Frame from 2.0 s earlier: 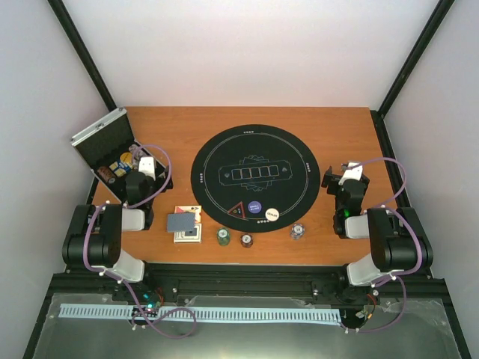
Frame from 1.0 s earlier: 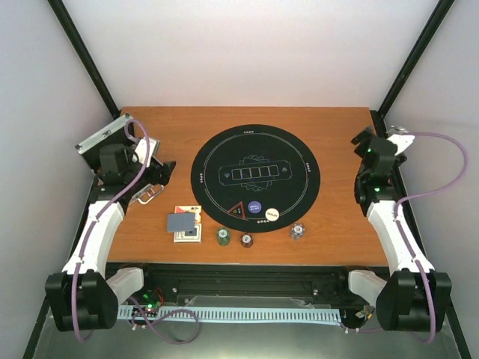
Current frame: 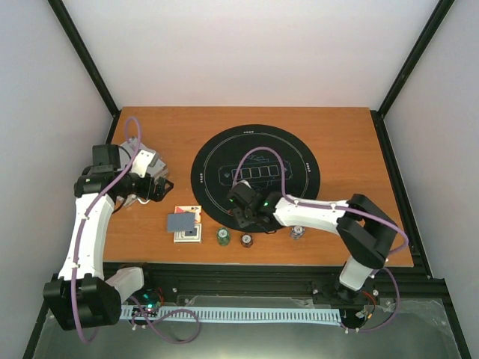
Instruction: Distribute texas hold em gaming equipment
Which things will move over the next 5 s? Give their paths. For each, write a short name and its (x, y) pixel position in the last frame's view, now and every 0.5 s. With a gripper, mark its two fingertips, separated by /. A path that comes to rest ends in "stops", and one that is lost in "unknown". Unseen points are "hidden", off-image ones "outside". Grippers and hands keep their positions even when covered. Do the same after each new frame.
red and black triangular marker: (237, 211) (236, 211) (229, 199) (212, 176) stops
purple blind button: hidden hidden hidden (254, 207) (254, 207) hidden hidden hidden hidden (252, 141) (252, 141)
robot's left gripper: (149, 176)/(172, 185) (140, 180)/(165, 189) (142, 181)/(166, 190) (143, 181)/(167, 189) (144, 181)/(168, 189) (145, 182)/(169, 189) (146, 182)/(169, 190) (148, 181)/(170, 188) stops
robot's right gripper: (236, 214)/(251, 207) (234, 218)/(243, 213) (228, 207)/(235, 203) (212, 182)/(219, 179) (227, 189)/(244, 182) (249, 212)/(264, 207) (250, 205)/(259, 202) (253, 161)/(260, 159) (249, 146)/(260, 145) (250, 183)/(268, 177) (260, 211)/(277, 205)

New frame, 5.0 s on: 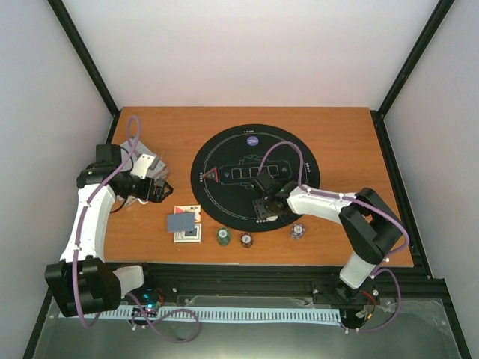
white dealer button: (272, 215) hidden hidden hidden hidden (293, 206) (293, 206) (293, 206) (293, 206) hidden hidden
robot's right gripper: (259, 210)/(277, 204) (266, 219)/(282, 214) (261, 214)/(277, 209) (272, 212)/(286, 209) (286, 206)/(300, 204) (256, 196)/(282, 188) (217, 237)/(240, 219) (217, 240)/(233, 227) (219, 239)/(230, 230) (218, 237)/(227, 230) (212, 212)/(222, 205)

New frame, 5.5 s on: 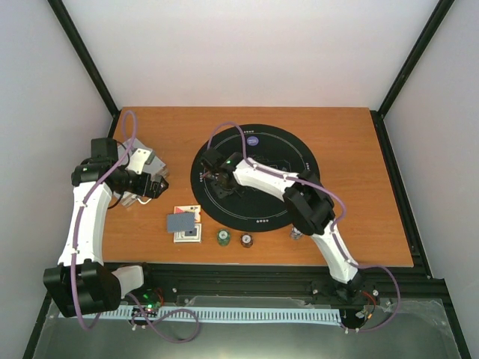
robot's right gripper: (222, 192)/(231, 187) (217, 188)/(226, 183) (212, 188)/(221, 183) (217, 194)/(226, 189) (213, 191)/(222, 186) (209, 191)/(227, 181) (210, 227)/(229, 210) (212, 239)/(227, 224) (217, 240)/(228, 231) stops

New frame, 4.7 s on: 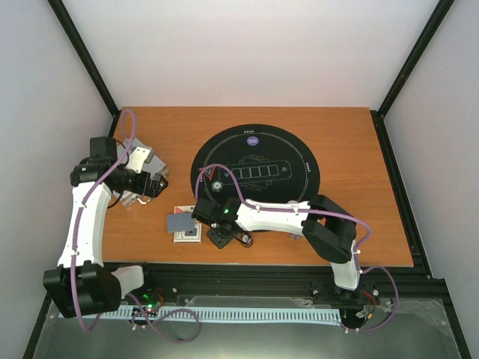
robot's right gripper: (218, 239)/(226, 231) (216, 235)/(225, 227) (235, 166)/(246, 161) (254, 149)/(264, 146) (248, 151)/(257, 149) (244, 151)/(259, 147) (224, 177)/(243, 167) (210, 231)/(228, 216) (214, 241)/(228, 229) (217, 239)/(226, 232) (220, 237)/(228, 230)

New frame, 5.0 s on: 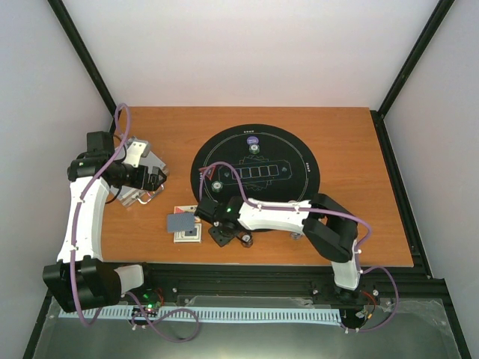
robot's right gripper: (220, 237)/(228, 230) (236, 214)/(246, 208) (268, 212)/(279, 208) (270, 210)/(280, 207) (262, 205)/(279, 198) (233, 238)/(251, 225) (239, 245)/(254, 234) (241, 244)/(254, 234) (239, 240)/(250, 232) stops

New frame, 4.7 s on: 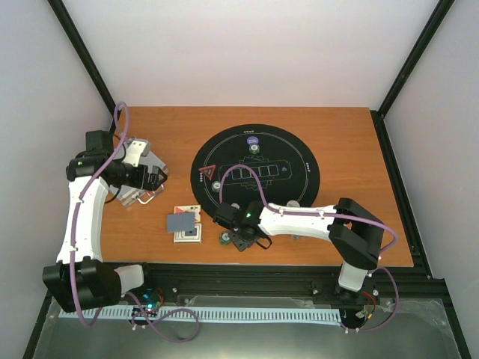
robot's right gripper: (239, 241)/(251, 232) (241, 240)/(250, 233) (234, 229)/(244, 222) (227, 186)/(236, 181) (220, 172)/(229, 168) (216, 175)/(228, 170) (216, 165)/(232, 159) (233, 224)/(252, 211) (233, 237)/(250, 226) (239, 241)/(251, 233) (240, 240)/(250, 234)

